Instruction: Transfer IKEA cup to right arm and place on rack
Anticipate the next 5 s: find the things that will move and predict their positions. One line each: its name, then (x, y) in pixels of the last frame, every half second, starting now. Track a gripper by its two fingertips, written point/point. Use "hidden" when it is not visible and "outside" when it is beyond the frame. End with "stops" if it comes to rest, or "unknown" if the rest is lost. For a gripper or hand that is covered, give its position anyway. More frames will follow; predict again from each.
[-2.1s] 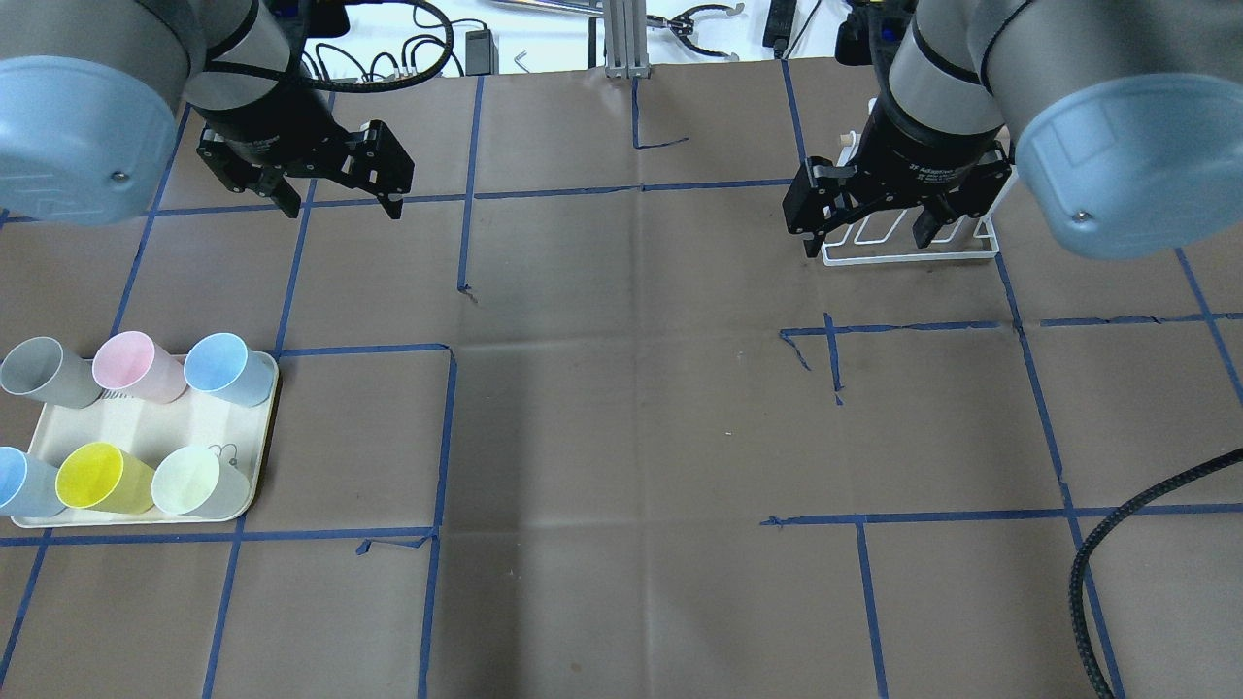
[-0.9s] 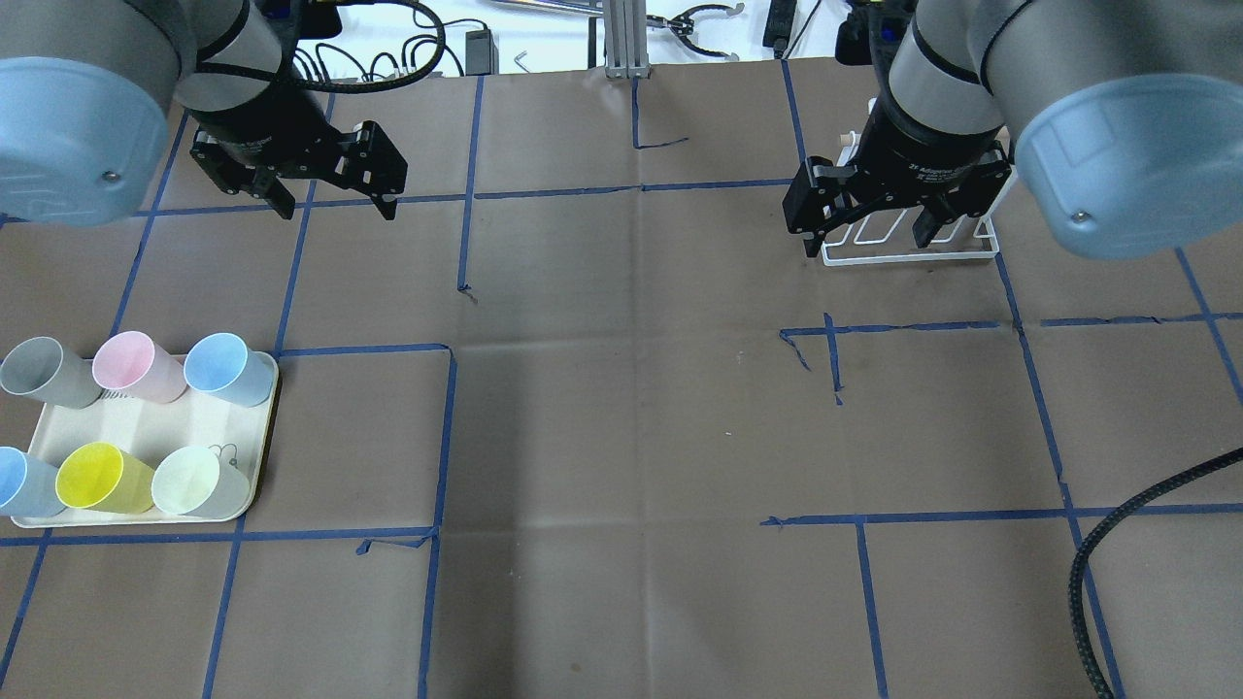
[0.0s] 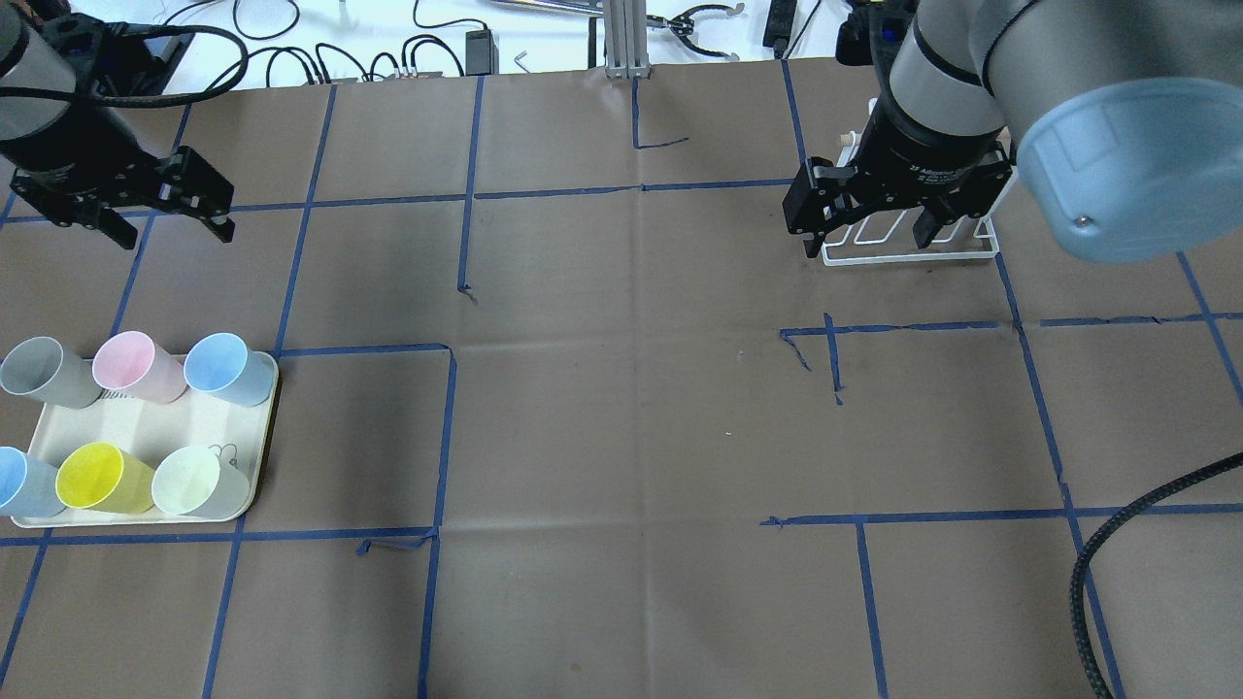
light blue cup: (229, 369) (229, 369) (229, 369) (229, 369) (229, 369) (229, 369) (229, 369) (227, 371) (191, 342) (144, 279) (189, 202)
robot's left gripper: (140, 243)/(229, 236) (77, 297)/(162, 288) (132, 315)/(211, 305) (185, 347)/(259, 339) (212, 365)/(280, 364) (208, 370)/(277, 370) (213, 364)/(272, 365) (240, 361)/(249, 362) (212, 326)/(213, 327) (154, 252)/(156, 252) (200, 187)/(201, 187)
robot's right gripper: (812, 250)/(912, 242) (811, 250)/(911, 243) (810, 245)/(910, 240) (779, 182)/(876, 202) (738, 163)/(822, 201) (699, 157)/(760, 217) (693, 158)/(724, 238) stops

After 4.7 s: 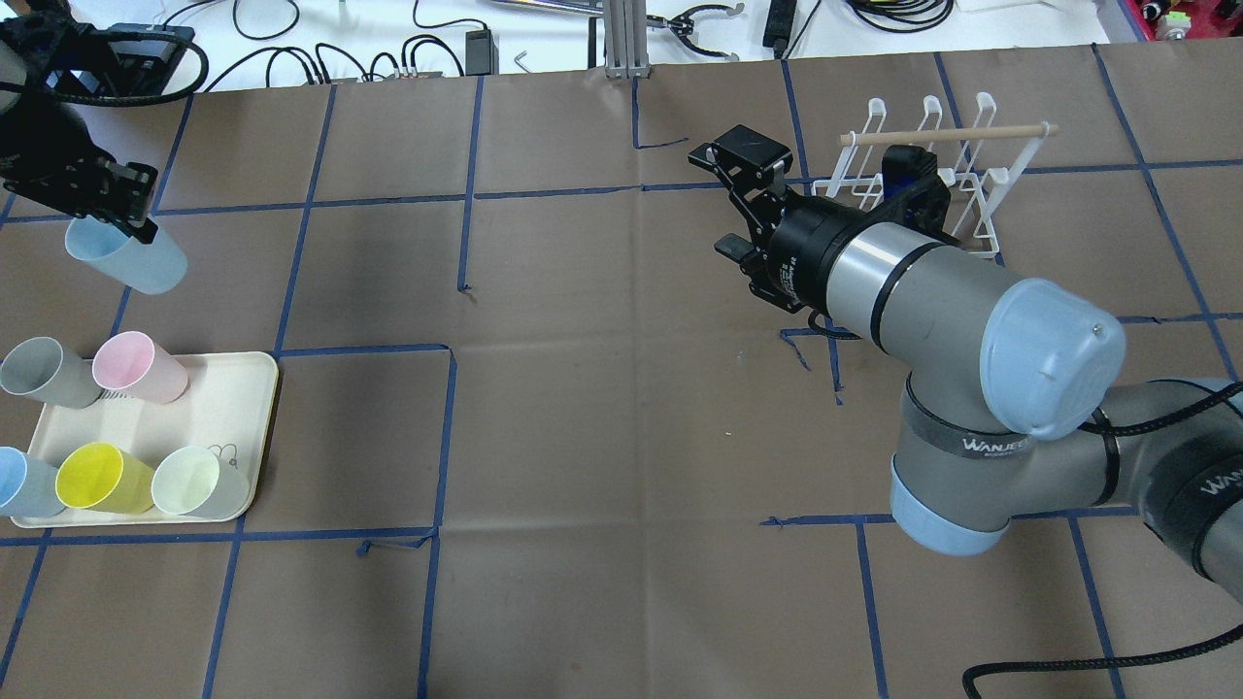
light blue cup: (126, 252) (230, 169) (304, 110) (467, 33) (514, 87) (563, 124) (593, 146) (603, 160) stops
robot's left gripper: (152, 225)/(154, 225) (246, 151)/(247, 151) (362, 55)/(363, 55) (461, 32)/(462, 32) (520, 123)/(521, 124) (578, 159)/(579, 160) (591, 181)/(592, 183) (594, 195)/(594, 196) stops
robot's right gripper: (699, 155)/(721, 237) (700, 157)/(722, 238) (702, 164)/(716, 249) (707, 161)/(711, 249) (704, 149)/(707, 238) (689, 156)/(688, 247) (670, 146)/(670, 237) (652, 122)/(653, 212) (633, 115)/(637, 203) (621, 113)/(627, 202) (618, 110)/(624, 197)

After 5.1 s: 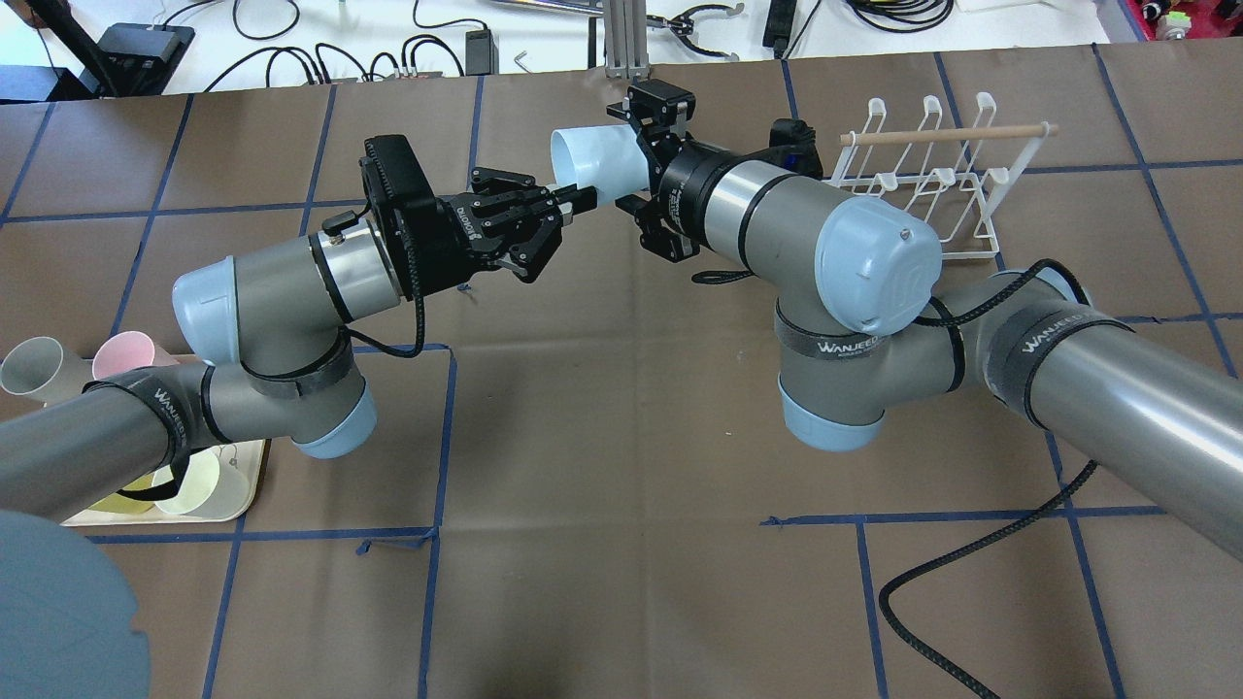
light blue cup: (602, 163) (601, 162) (600, 161) (600, 161) (615, 149) (691, 104) (794, 62) (848, 48) (868, 52) (884, 58) (880, 74)
robot's left gripper: (593, 192)/(594, 193) (593, 192)/(594, 193) (584, 178)/(599, 200) (559, 162)/(597, 215) (505, 139)/(546, 190) (425, 118)/(464, 157) (386, 75)/(437, 89) (353, 60)/(424, 56) (311, 132)/(400, 134) (283, 217)/(377, 217) (276, 232)/(371, 227)
robot's right gripper: (617, 111)/(623, 196) (610, 121)/(615, 189) (608, 124)/(613, 187) (608, 122)/(613, 185) (630, 104)/(636, 167) (718, 47)/(739, 103) (793, 14)/(836, 48) outside/(916, 13) (872, 15)/(928, 16) (866, 36)/(921, 37) (861, 55)/(915, 56)

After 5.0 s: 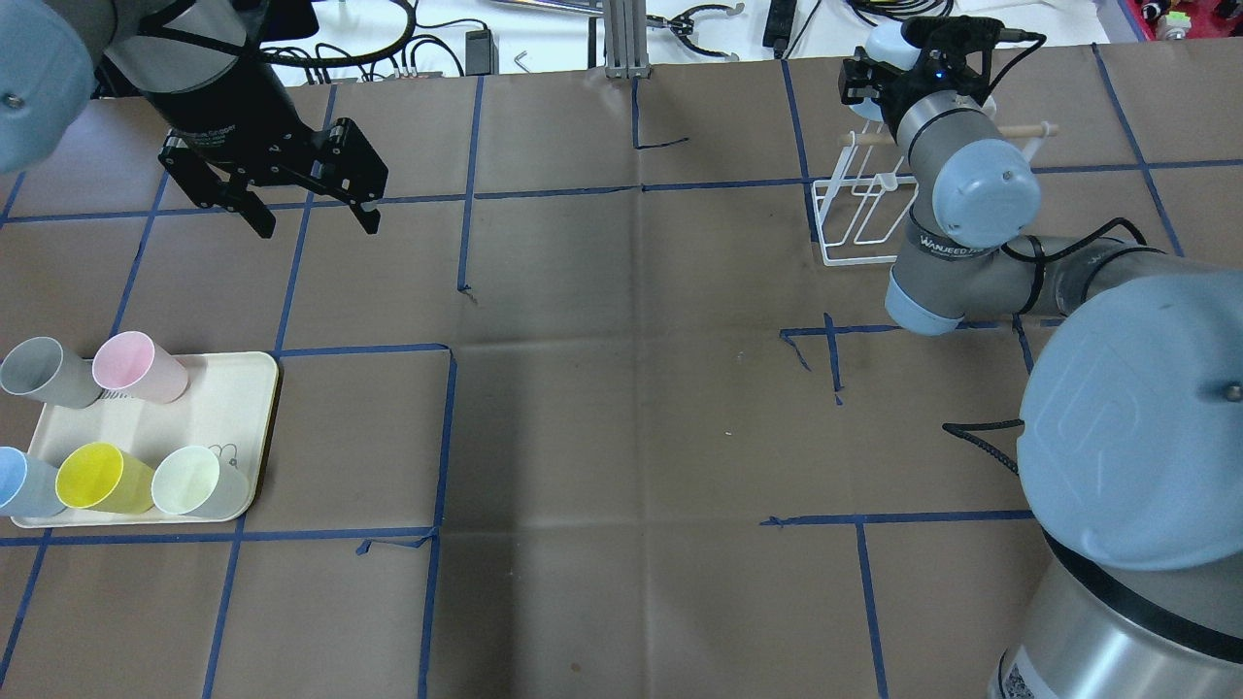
light blue cup: (880, 74) (875, 95) (868, 134) (870, 133) (872, 132) (872, 132) (872, 132) hidden hidden hidden hidden
off-white cup: (200, 482) (200, 482) (200, 482) (200, 482) (200, 482) (200, 482) (200, 482) (200, 482) (200, 482) (198, 483) (171, 459)
robot's left gripper: (276, 233)/(371, 228) (244, 240)/(340, 234) (145, 310)/(241, 301) (89, 378)/(182, 371) (110, 406)/(197, 408) (142, 426)/(220, 434) (162, 467)/(235, 472) (176, 474)/(246, 476) (181, 485)/(250, 482) (201, 488)/(235, 484) (200, 463)/(202, 462)
robot's right gripper: (862, 54)/(915, 55) (858, 71)/(912, 72) (851, 69)/(924, 72) (855, 34)/(933, 36) outside outside/(865, 3) outside/(787, 62) (713, 25)/(740, 104) (718, 24)/(733, 109) (715, 40)/(730, 122) (714, 39)/(729, 120)

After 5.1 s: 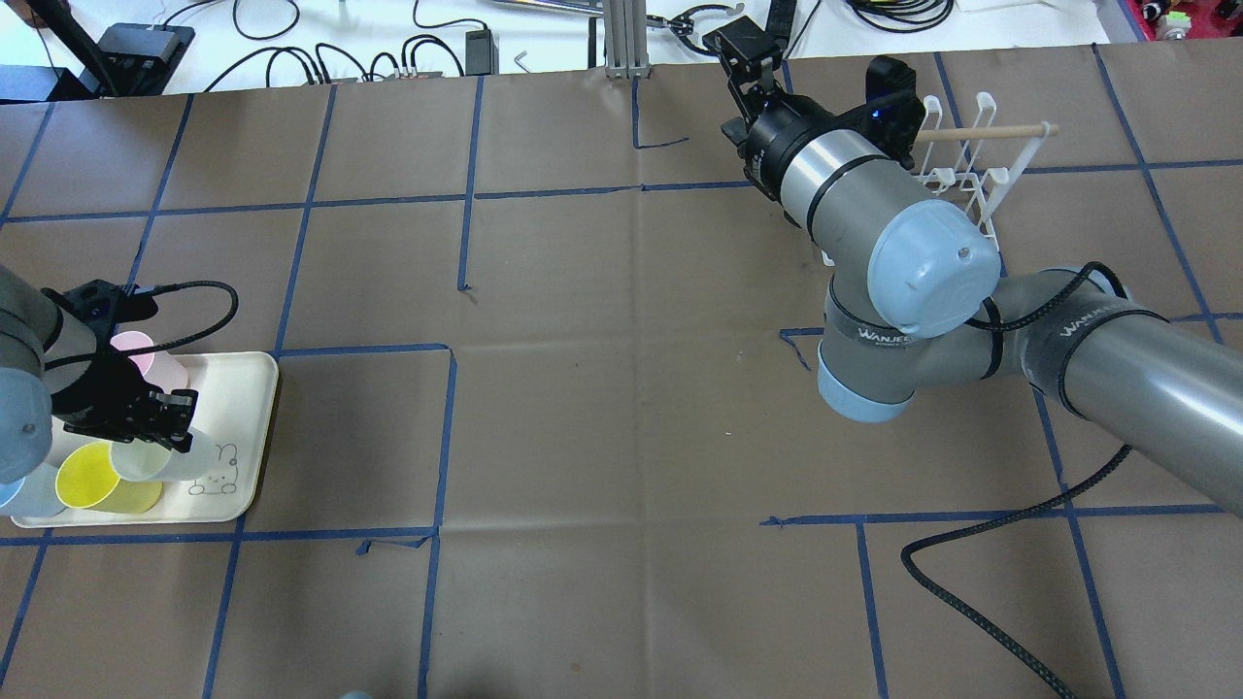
off-white cup: (163, 452) (132, 336) (102, 220) (257, 72) (382, 6) (487, 28) (541, 66) (606, 118) (603, 115) stops
robot's left gripper: (185, 446)/(187, 445) (98, 342)/(100, 342) (122, 203)/(124, 203) (260, 64)/(262, 64) (385, 4)/(387, 4) (500, 61)/(501, 62) (574, 124)/(575, 126) (598, 152)/(599, 153) stops
robot's right gripper: (714, 38)/(729, 120) (715, 34)/(730, 116) (716, 32)/(731, 115) (717, 38)/(732, 120) (707, 49)/(712, 135) (671, 61)/(668, 150) (661, 60)/(656, 150) (661, 59)/(656, 150) (653, 72)/(650, 161) (636, 68)/(635, 158) (629, 63)/(631, 151)

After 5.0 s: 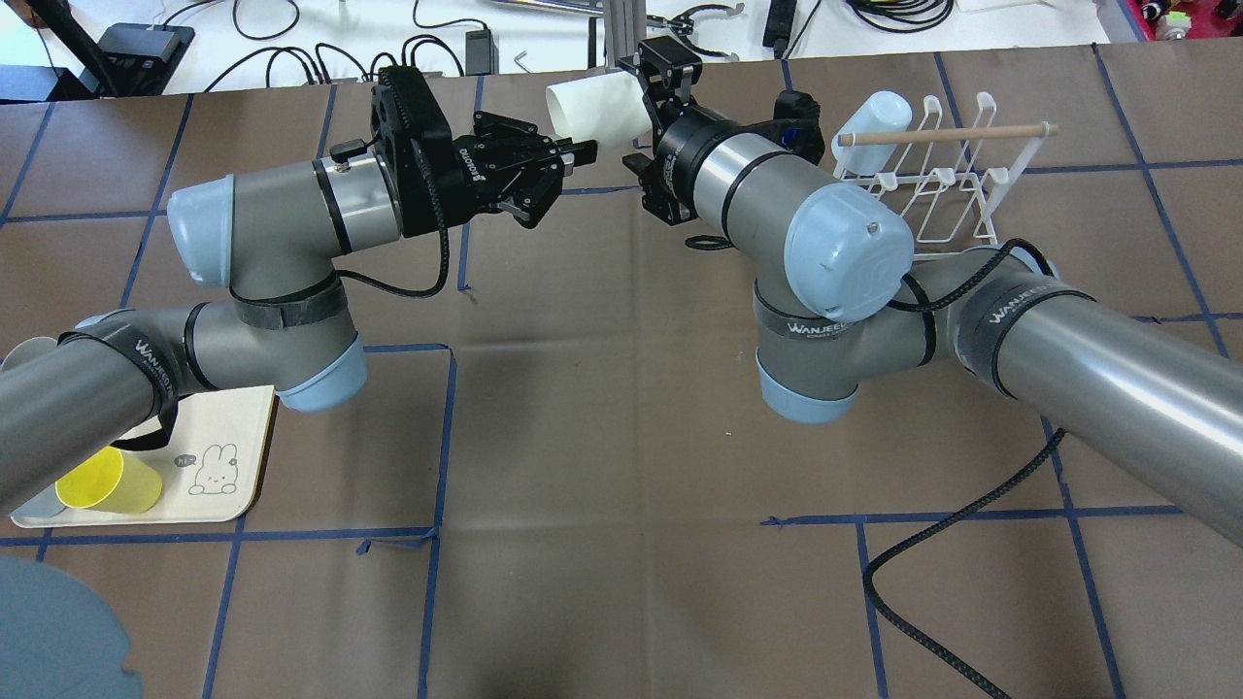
off-white cup: (598, 111) (598, 111) (598, 111) (595, 111) (596, 112) (604, 109) (663, 80) (771, 48) (872, 37) (974, 25) (987, 25)
robot's left gripper: (593, 147)/(595, 149) (594, 147)/(595, 148) (594, 147)/(595, 148) (595, 147)/(597, 150) (580, 127)/(604, 162) (557, 115)/(597, 174) (456, 86)/(501, 135) (382, 45)/(440, 78) (326, 44)/(396, 67) (305, 108)/(386, 110) (277, 193)/(367, 181)
robot's right gripper: (629, 63)/(631, 152) (617, 56)/(623, 144) (612, 59)/(618, 142) (608, 67)/(612, 131) (608, 68)/(612, 132) (611, 65)/(616, 129) (674, 33)/(677, 97) outside/(797, 55) outside/(918, 14) outside outside

